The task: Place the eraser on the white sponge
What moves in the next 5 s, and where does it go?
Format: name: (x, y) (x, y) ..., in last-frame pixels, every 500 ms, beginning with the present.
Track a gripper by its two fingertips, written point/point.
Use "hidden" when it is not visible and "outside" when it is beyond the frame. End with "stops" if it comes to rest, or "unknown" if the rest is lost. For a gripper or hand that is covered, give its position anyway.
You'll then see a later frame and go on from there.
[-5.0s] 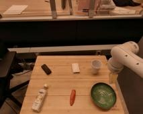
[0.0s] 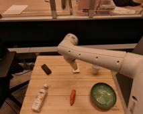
robot's right gripper: (74, 70)/(64, 58) (71, 69)/(61, 58) (67, 69)/(56, 59) (64, 69)/(53, 60) (61, 69)/(50, 60) (59, 69)/(47, 61) (57, 69)/(46, 62) (56, 69)/(44, 62) (54, 69)/(42, 63) (53, 69)/(41, 64) (53, 69)/(40, 64)

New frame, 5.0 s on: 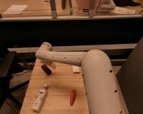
robot's right gripper: (53, 69)/(40, 64) (53, 69)/(40, 64) (52, 70)/(39, 65) (53, 71)/(40, 66) (53, 72)/(41, 67) (54, 72)/(41, 68) (54, 73)/(42, 69) (55, 73)/(43, 69) (56, 73)/(43, 69) stops

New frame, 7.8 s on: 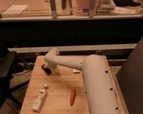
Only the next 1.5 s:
robot's right gripper: (56, 74)/(44, 69) (56, 74)/(44, 69) (56, 74)/(44, 69) (52, 72)/(48, 70)

